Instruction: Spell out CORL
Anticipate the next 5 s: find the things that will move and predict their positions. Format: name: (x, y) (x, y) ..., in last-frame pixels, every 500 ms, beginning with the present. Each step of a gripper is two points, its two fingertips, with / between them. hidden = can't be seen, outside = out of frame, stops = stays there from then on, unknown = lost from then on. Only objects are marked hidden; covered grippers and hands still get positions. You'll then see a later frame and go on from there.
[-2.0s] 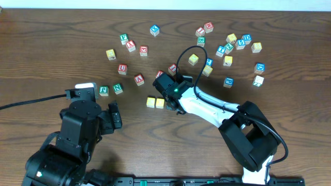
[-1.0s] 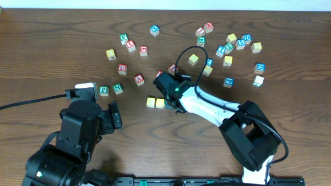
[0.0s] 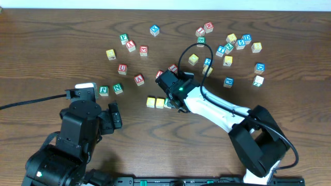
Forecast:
robot's right gripper: (178, 99)/(188, 101) (196, 99)/(196, 99) (195, 102)/(195, 102) (193, 103)/(193, 103) (186, 102)/(186, 102) (183, 102)/(183, 102) (181, 102)/(181, 102) (184, 92)/(184, 92) (178, 93)/(178, 93) (178, 96)/(178, 96) (191, 99)/(191, 99)

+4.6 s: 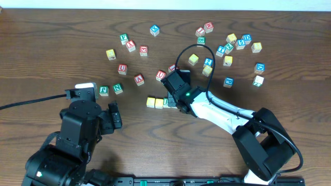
robot's right gripper: (178, 95)/(178, 95) (189, 97)/(189, 97) (181, 98)/(181, 98) (182, 99)/(182, 99) (186, 101)/(186, 101) (184, 107)/(184, 107) (180, 112)/(180, 112) (175, 111)/(175, 111) (160, 114)/(160, 114) stops

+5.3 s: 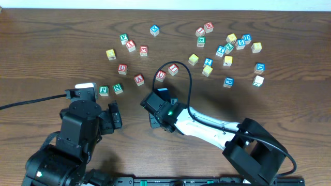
robot's right gripper: (159, 116)/(159, 116) (161, 114)/(161, 114) (160, 112)/(160, 112) (160, 111)/(160, 111) (160, 110)/(160, 110) (163, 116)/(163, 116) (168, 110)/(168, 110) (166, 108)/(166, 108) (179, 102)/(179, 102) (191, 99)/(191, 99) (194, 91)/(194, 91)

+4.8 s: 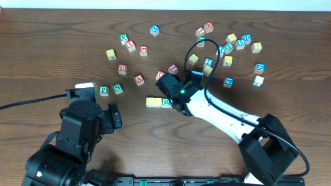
robot's left gripper: (83, 104)/(115, 102) (101, 99)/(102, 98) (125, 99)/(126, 99) (133, 99)/(134, 99) (138, 107)/(139, 107) (138, 105)/(138, 105) (138, 101)/(139, 101) (141, 100)/(141, 100) (143, 100)/(144, 100) stops
robot's right gripper: (192, 98)/(192, 98) (196, 82)/(196, 82) (200, 80)/(200, 80) (211, 68)/(211, 68) stops

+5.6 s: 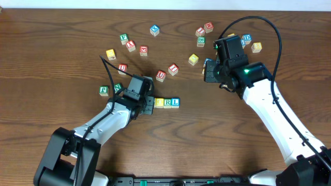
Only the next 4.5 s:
robot's left gripper: (146, 101)/(147, 101) (146, 101)/(147, 101) (146, 101)/(147, 102) (146, 101)/(147, 102) (132, 98)/(133, 98) (124, 95)/(124, 95) (121, 97)/(122, 97) (118, 95)/(119, 95) (116, 97)/(118, 97) (114, 96)/(115, 96)
robot's right gripper: (212, 69)/(212, 69) (212, 69)/(212, 69) (212, 69)/(212, 69) (212, 70)/(212, 70) (213, 70)/(213, 70) (223, 72)/(223, 72) (224, 73)/(224, 73) (226, 75)/(226, 75) (226, 77)/(226, 77) (236, 87)/(236, 87)

